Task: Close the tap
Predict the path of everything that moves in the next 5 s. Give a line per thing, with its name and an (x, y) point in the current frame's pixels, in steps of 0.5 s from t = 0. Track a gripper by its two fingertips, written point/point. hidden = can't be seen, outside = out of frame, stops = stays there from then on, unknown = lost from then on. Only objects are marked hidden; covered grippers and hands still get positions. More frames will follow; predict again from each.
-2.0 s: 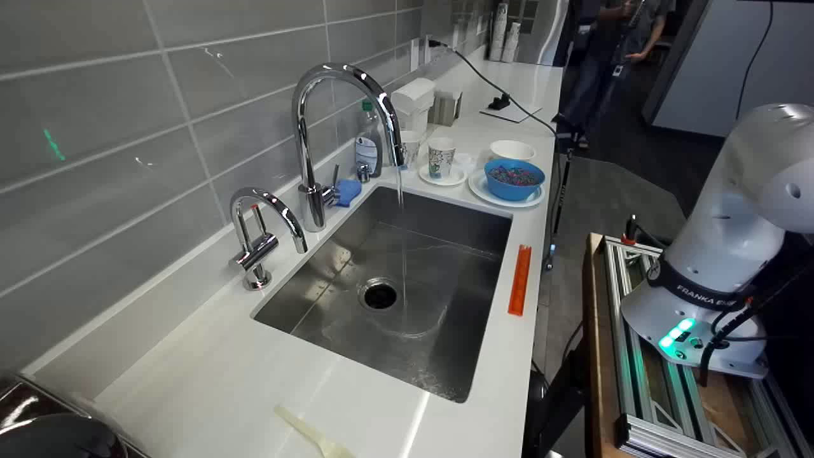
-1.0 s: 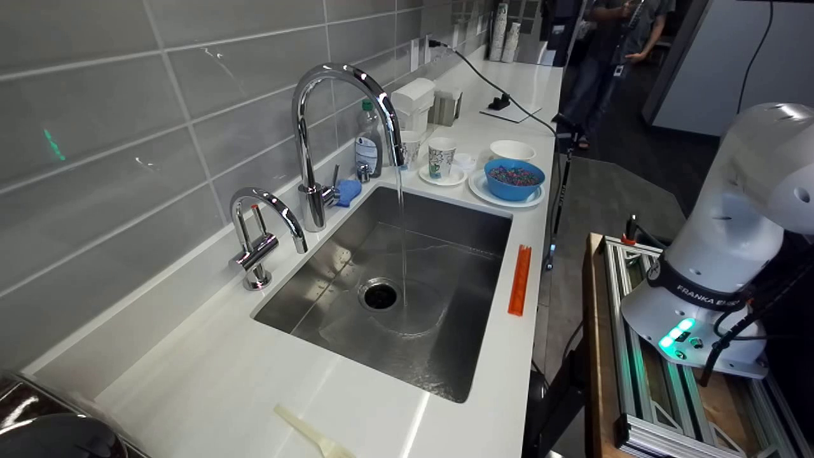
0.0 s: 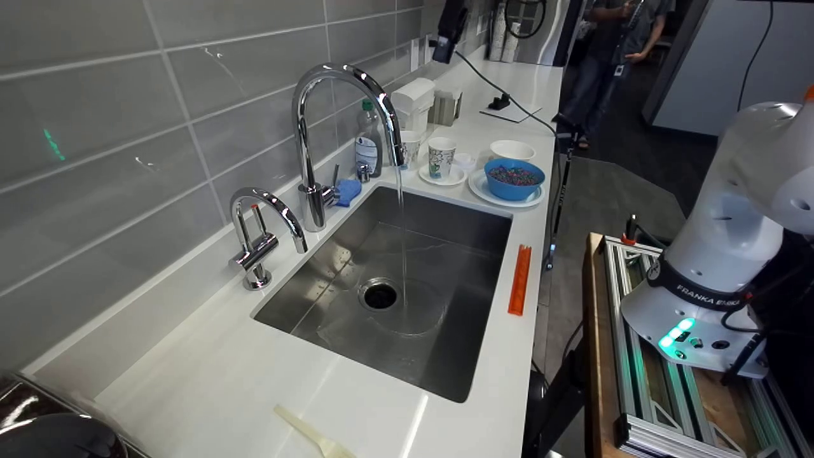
gripper: (444, 63)/(439, 62) (427, 85)/(418, 84) (425, 85)/(416, 84) (404, 106)/(392, 104) (390, 117)/(377, 114) (374, 136)/(360, 132) (364, 150)/(348, 147) (361, 151)/(345, 148) (352, 159)/(337, 156) (347, 163)/(331, 160) (341, 166)/(326, 164)

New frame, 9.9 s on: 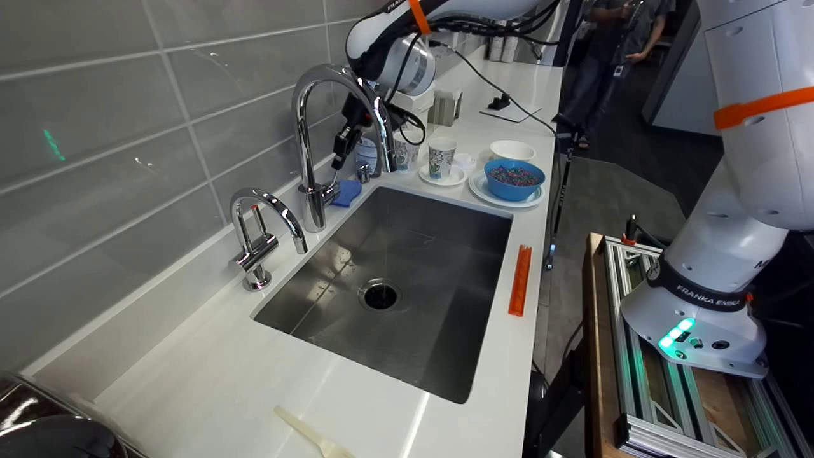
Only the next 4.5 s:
gripper: (338, 167)/(337, 168) (338, 167)/(337, 168) (339, 167)/(337, 168) (334, 138)/(325, 142) (344, 117)/(329, 122) (374, 113)/(358, 121) (415, 115)/(401, 123) (448, 125)/(441, 133) (464, 140)/(461, 149) (470, 143)/(470, 150)

